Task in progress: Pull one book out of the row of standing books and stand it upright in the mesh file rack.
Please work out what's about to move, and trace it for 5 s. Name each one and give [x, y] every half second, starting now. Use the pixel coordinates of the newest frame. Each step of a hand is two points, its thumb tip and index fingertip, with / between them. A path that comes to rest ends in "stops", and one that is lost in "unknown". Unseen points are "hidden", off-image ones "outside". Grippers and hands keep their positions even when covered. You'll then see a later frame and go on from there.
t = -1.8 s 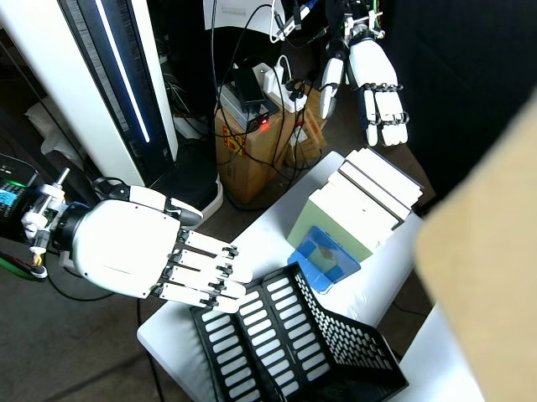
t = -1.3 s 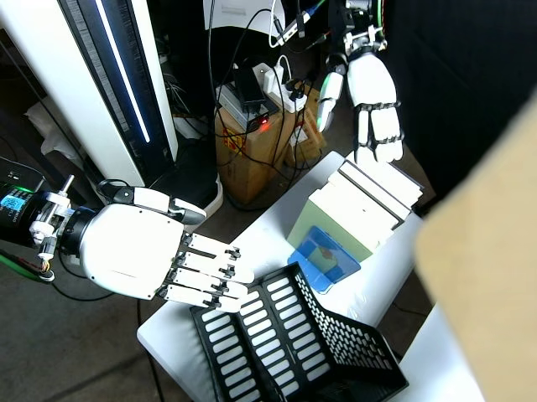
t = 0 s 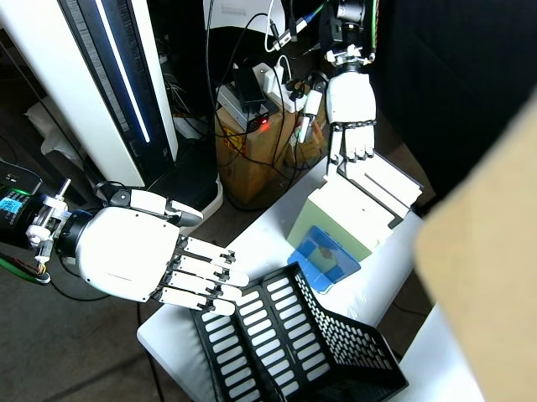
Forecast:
beige paperback book: [350, 210] [336, 199] [328, 192] [322, 188] stops
left white robot hand: [202, 219]/[248, 280] [201, 219]/[246, 281] [201, 219]/[247, 281] [201, 219]/[247, 281] [201, 219]/[247, 281] [219, 202]/[259, 244] [243, 181]/[275, 199] [267, 159]/[290, 153] [281, 147]/[301, 133] [288, 146]/[309, 132] [293, 150]/[315, 135]
right white robot hand: [300, 142]/[330, 178] [287, 130]/[311, 166] [272, 120]/[295, 155] [273, 117]/[285, 147] [275, 107]/[294, 142] [295, 104]/[323, 135] [319, 103]/[356, 128] [342, 102]/[389, 121] [346, 102]/[391, 120] [351, 99]/[395, 115] [356, 94]/[401, 108]

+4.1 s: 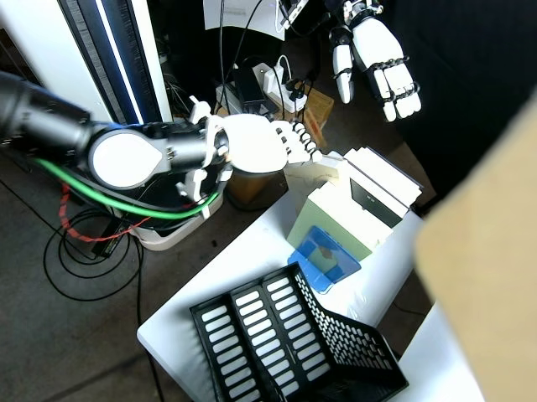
left white robot hand: [284, 144]/[303, 129] [289, 147]/[310, 132] [294, 150]/[317, 136] [299, 153]/[324, 139] [299, 153]/[324, 143] [300, 155]/[326, 148] [301, 159]/[332, 152] [301, 160]/[328, 154] [298, 159]/[317, 156] [293, 152]/[308, 150] [287, 148]/[303, 144]
right white robot hand: [347, 102]/[391, 120] [352, 98]/[396, 113] [357, 93]/[402, 107] [362, 89]/[407, 100] [360, 89]/[404, 101] [358, 90]/[402, 103] stops

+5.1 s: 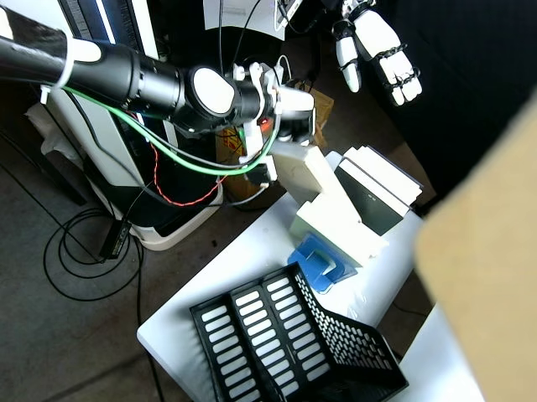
beige paperback book: [315, 185] [310, 170] [310, 160] [309, 152] [313, 152] [316, 152] [303, 183] [284, 220] [281, 257] [287, 295] [294, 319]
left white robot hand: [285, 147]/[302, 143] [284, 137]/[300, 130] [285, 131]/[305, 123] [286, 129]/[310, 118] [290, 135]/[315, 117] [293, 141]/[321, 116] [296, 171]/[323, 145] [293, 210]/[319, 183] [292, 246]/[318, 223] [293, 280]/[321, 265] [301, 304]/[331, 293]
right white robot hand: [355, 91]/[399, 104] [357, 91]/[402, 102] [356, 95]/[401, 106] [355, 98]/[399, 110] [356, 100]/[400, 113] [356, 101]/[400, 116] [356, 102]/[400, 118] [355, 104]/[400, 120] [355, 106]/[399, 121] stops

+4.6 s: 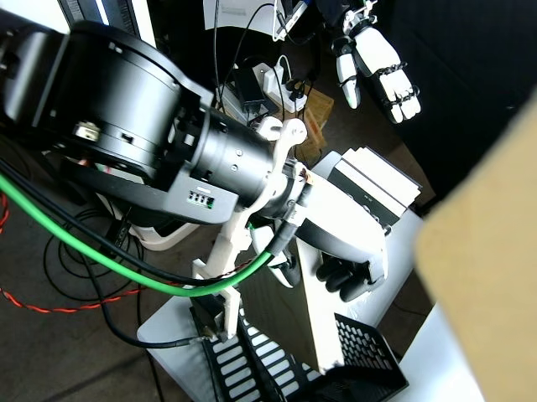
beige paperback book: [288, 303] [296, 323] [304, 343] [313, 351] [321, 335] [319, 359] [309, 357] [304, 351] [306, 336] [307, 327] [307, 327]
left white robot hand: [293, 286]/[322, 274] [303, 309]/[333, 298] [313, 331]/[344, 322] [323, 340]/[354, 332] [334, 322]/[366, 312] [327, 347]/[361, 341] [314, 352]/[347, 350] [304, 352]/[346, 359] [302, 334]/[367, 345] [296, 302]/[385, 318] [286, 261]/[383, 277]
right white robot hand: [354, 107]/[398, 121] [352, 109]/[396, 123] [351, 110]/[394, 125] [348, 112]/[391, 128] [345, 113]/[388, 129] [343, 115]/[386, 132] [340, 119]/[382, 137] [339, 121]/[381, 140] [337, 122]/[379, 141] stops

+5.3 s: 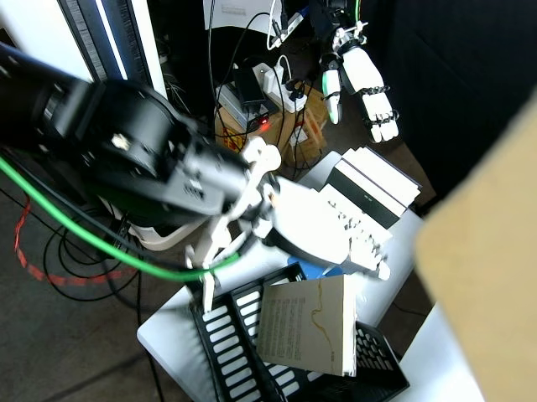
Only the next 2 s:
left white robot hand: [281, 245]/[369, 260] [281, 229]/[353, 233] [281, 214]/[337, 207] [281, 202]/[327, 192] [281, 193]/[325, 194]
right white robot hand: [335, 123]/[378, 141] [336, 121]/[379, 139] [338, 119]/[380, 137] [339, 117]/[382, 134] [340, 115]/[385, 130]

